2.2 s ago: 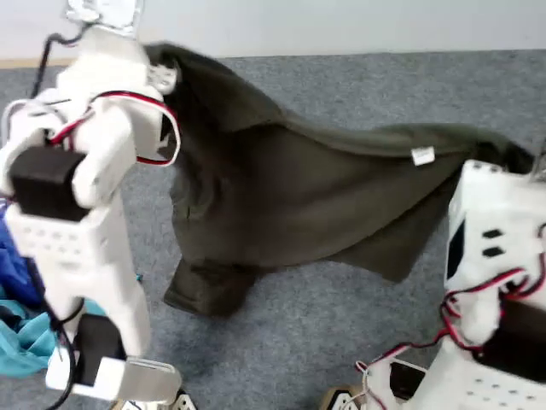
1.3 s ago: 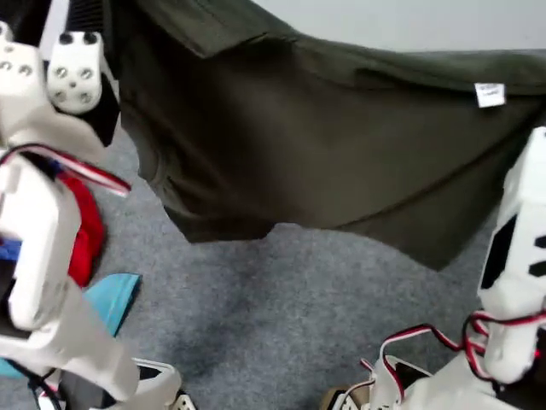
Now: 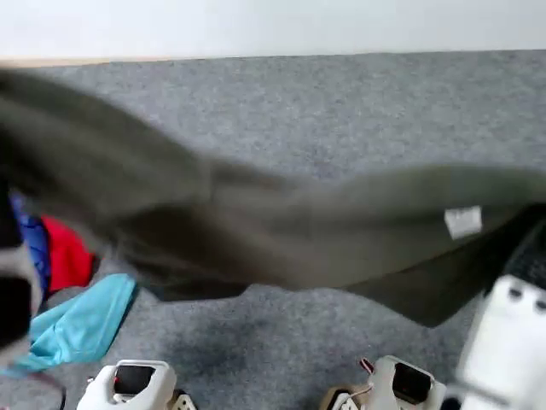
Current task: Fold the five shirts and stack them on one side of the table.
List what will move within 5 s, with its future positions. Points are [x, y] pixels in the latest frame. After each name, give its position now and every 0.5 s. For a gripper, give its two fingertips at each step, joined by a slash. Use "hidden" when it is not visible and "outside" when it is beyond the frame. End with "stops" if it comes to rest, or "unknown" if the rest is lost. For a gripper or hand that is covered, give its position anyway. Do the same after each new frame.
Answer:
dark olive T-shirt: [260, 214] [243, 248] [263, 240] [282, 232] [287, 215] [288, 196] [290, 185] [288, 214] [284, 229] [281, 240] [280, 243]
left gripper: outside [2, 107]/[0, 113] [65, 101]/[60, 105] [128, 95]/[120, 97] [153, 77]/[145, 78] [169, 56]/[160, 56] [169, 43]/[160, 43] [177, 108]/[169, 106] [166, 145]/[159, 142] [158, 191]/[152, 186] [157, 250]/[151, 245]
right gripper: [541, 219]/[544, 225] [520, 220]/[534, 225] [491, 194]/[503, 198] [462, 168]/[473, 170] [450, 133]/[460, 134] [442, 96]/[451, 97] [428, 87]/[438, 88] [420, 126]/[428, 127] [417, 166]/[425, 167] [414, 205]/[422, 207] [411, 243]/[419, 245]

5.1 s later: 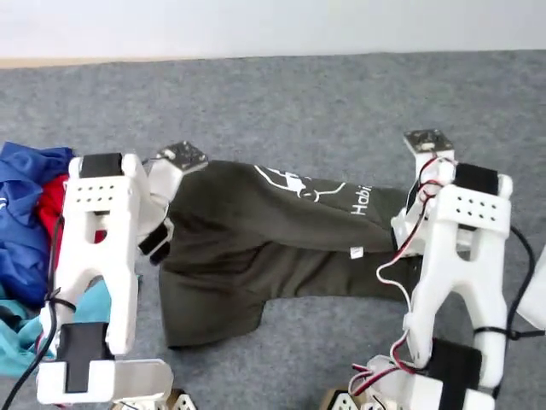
left gripper: [157, 261]/[151, 256] [157, 270]/[151, 265] [148, 270]/[142, 265] [149, 270]/[141, 264] [164, 272]/[151, 264] [176, 271]/[161, 261] [184, 268]/[168, 256] [182, 267]/[170, 257] [179, 266]/[171, 260] [174, 273]/[168, 268] [178, 287]/[172, 282]
right gripper: [410, 251]/[418, 253] [410, 251]/[418, 253] [407, 274]/[415, 276] [403, 282]/[413, 284] [403, 275]/[421, 280] stops

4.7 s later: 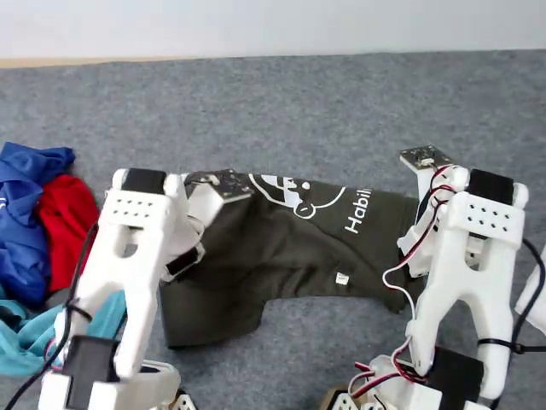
left gripper: [172, 278]/[166, 273] [183, 293]/[176, 288] [179, 311]/[172, 306] [180, 326]/[173, 320] [177, 327]/[163, 315] [178, 310]/[158, 296] [128, 306]/[109, 298] [66, 306]/[49, 306] [44, 310]/[28, 315] stops
right gripper: [403, 278]/[421, 284] [403, 278]/[421, 284] [403, 278]/[421, 284] [403, 278]/[421, 284] [403, 278]/[421, 284] [403, 278]/[421, 284] [361, 282]/[377, 279] [309, 287]/[322, 272] [270, 297]/[282, 276] [245, 294]/[257, 272] [240, 288]/[250, 269]

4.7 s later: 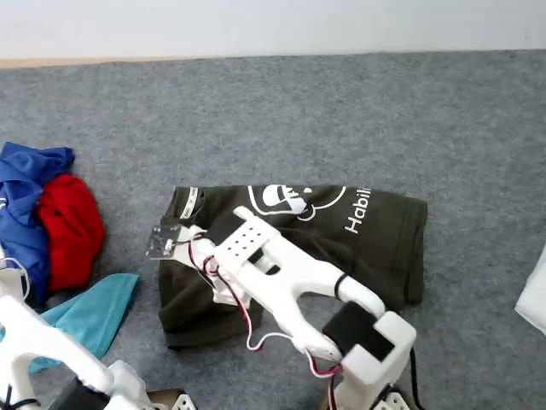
dark olive T-shirt: [282, 252] [282, 253] [282, 255] [282, 255] [282, 255] [282, 255] [275, 248] [267, 238] stops
left gripper: [45, 313]/[29, 319] [45, 313]/[29, 319] [45, 313]/[29, 319] [46, 311]/[30, 317] [47, 305]/[31, 311] [48, 300]/[32, 306] stops
right gripper: [237, 289]/[249, 266] [242, 287]/[251, 270] [248, 285]/[254, 274] [246, 274]/[250, 267] [233, 251]/[238, 244] [220, 228]/[226, 221] [203, 212]/[209, 204] [184, 196]/[190, 190] [189, 195]/[201, 180] [203, 196]/[218, 180] [253, 218]/[274, 207]

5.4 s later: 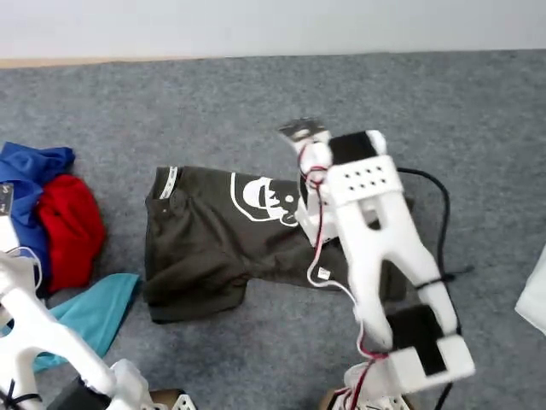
left gripper: [49, 301]/[33, 307] [55, 307]/[38, 313] [62, 317]/[44, 324] [66, 321]/[48, 328] stops
right gripper: [308, 237]/[330, 229] [329, 260]/[353, 256] [343, 280]/[367, 282] [349, 286]/[372, 288] [358, 286]/[371, 287] [364, 286]/[372, 288] [369, 286]/[377, 287] [391, 279]/[399, 281] [404, 279]/[412, 281] [400, 275]/[414, 278] [394, 239]/[417, 243]

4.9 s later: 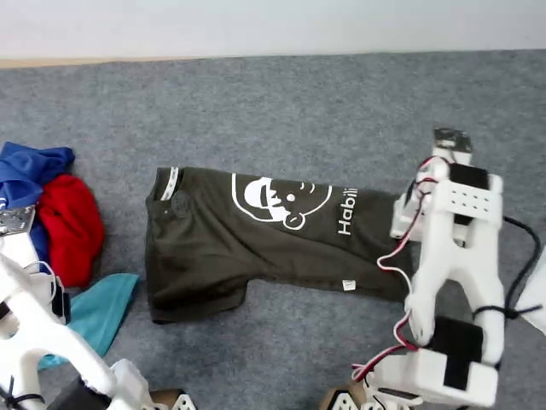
left gripper: [67, 321]/[49, 328] [71, 325]/[52, 331] [74, 329]/[55, 335] [73, 328]/[55, 334] [73, 326]/[54, 332] [58, 330]/[41, 337] [43, 333]/[28, 341] [29, 337]/[15, 345] [32, 337]/[18, 347] [34, 338]/[21, 349] [36, 338]/[22, 350]
right gripper: [397, 244]/[420, 249] [385, 220]/[408, 222] [385, 207]/[405, 208] [386, 202]/[404, 203] [387, 198]/[403, 198] [342, 224]/[357, 218] [297, 251]/[312, 237] [253, 277]/[266, 257] [244, 282]/[256, 261] [235, 287]/[246, 266] [230, 290]/[241, 268]

